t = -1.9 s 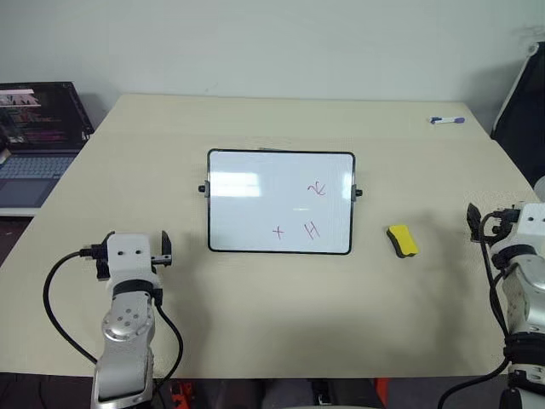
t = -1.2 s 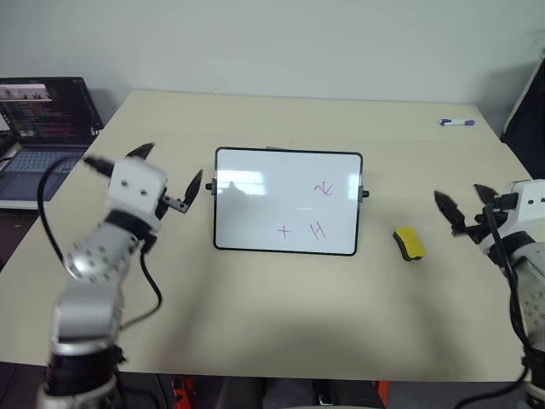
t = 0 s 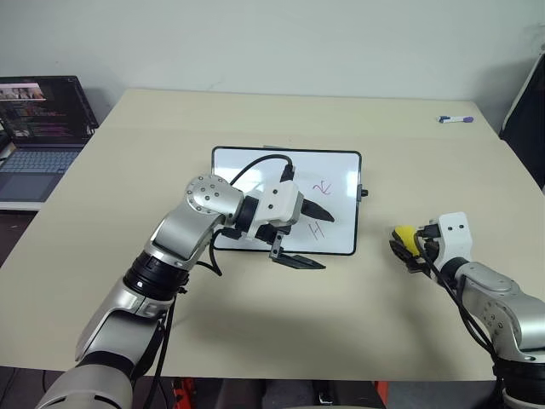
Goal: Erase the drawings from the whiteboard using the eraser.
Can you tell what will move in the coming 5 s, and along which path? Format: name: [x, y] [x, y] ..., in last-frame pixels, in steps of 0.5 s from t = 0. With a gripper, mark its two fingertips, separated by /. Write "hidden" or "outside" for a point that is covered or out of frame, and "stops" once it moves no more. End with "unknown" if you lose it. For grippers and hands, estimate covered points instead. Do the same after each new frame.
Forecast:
yellow and black eraser: [407, 243] [407, 233] [380, 213] [337, 200] [325, 193] [339, 175] [335, 183] [330, 193] [342, 239] [329, 228] [311, 213]
left gripper: [335, 221]/[326, 268] [316, 227]/[312, 273] [291, 231]/[297, 273] [277, 231]/[288, 270] [272, 232]/[287, 269] [275, 232]/[289, 269] [276, 231]/[290, 268] [277, 232]/[290, 269] [245, 244]/[262, 277] [236, 248]/[253, 281] [240, 252]/[256, 286]
right gripper: [390, 240]/[420, 233] [391, 225]/[418, 227] [366, 209]/[388, 208] [329, 202]/[343, 191] [319, 198]/[331, 184] [333, 182]/[346, 168] [330, 189]/[341, 175] [326, 200]/[333, 185] [333, 248]/[344, 231] [322, 236]/[330, 219] [307, 220]/[312, 204]

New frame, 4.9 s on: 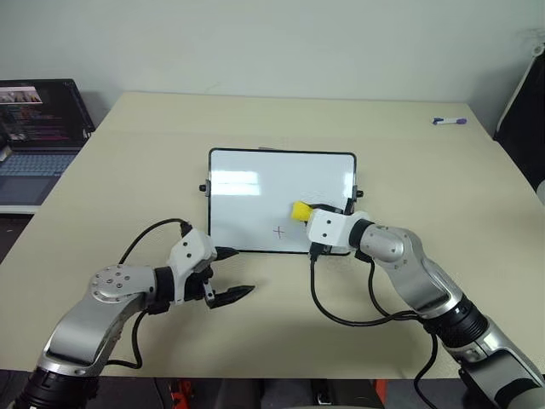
yellow and black eraser: [308, 213] [321, 211] [326, 213] [333, 210] [328, 227] [333, 251] [324, 246] [294, 226] [285, 217] [298, 211] [329, 216]
left gripper: [239, 252]/[255, 286] [244, 251]/[259, 286] [248, 248]/[263, 283] [250, 247]/[264, 282] [250, 248]/[264, 283] [224, 250]/[242, 282] [208, 247]/[228, 277] [220, 248]/[239, 279] [225, 254]/[243, 285] [235, 253]/[250, 288] [271, 247]/[280, 286]
right gripper: [304, 221]/[309, 204] [317, 219]/[323, 203] [324, 221]/[328, 205] [329, 217]/[332, 201] [324, 234]/[325, 217] [324, 259]/[332, 241] [315, 254]/[324, 236] [290, 235]/[294, 217] [282, 225]/[282, 207] [292, 220]/[299, 202] [319, 221]/[335, 206]

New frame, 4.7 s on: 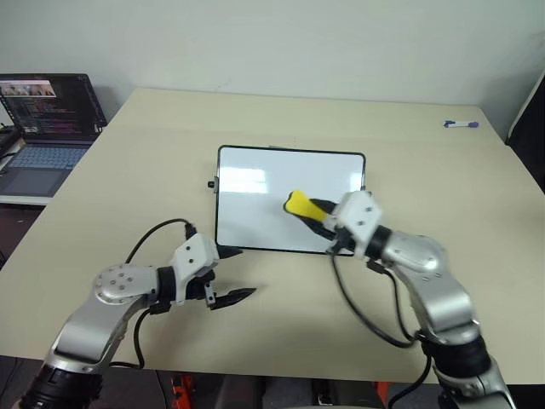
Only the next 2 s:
yellow and black eraser: [305, 208] [344, 222] [384, 235] [409, 244] [412, 246]
left gripper: [244, 251]/[256, 289] [289, 244]/[296, 283] [334, 236]/[336, 278] [311, 215]/[323, 249] [175, 235]/[215, 239]
right gripper: [297, 216]/[309, 199] [334, 224]/[352, 211] [371, 231]/[395, 223] [390, 228]/[429, 225] [389, 245]/[427, 239]

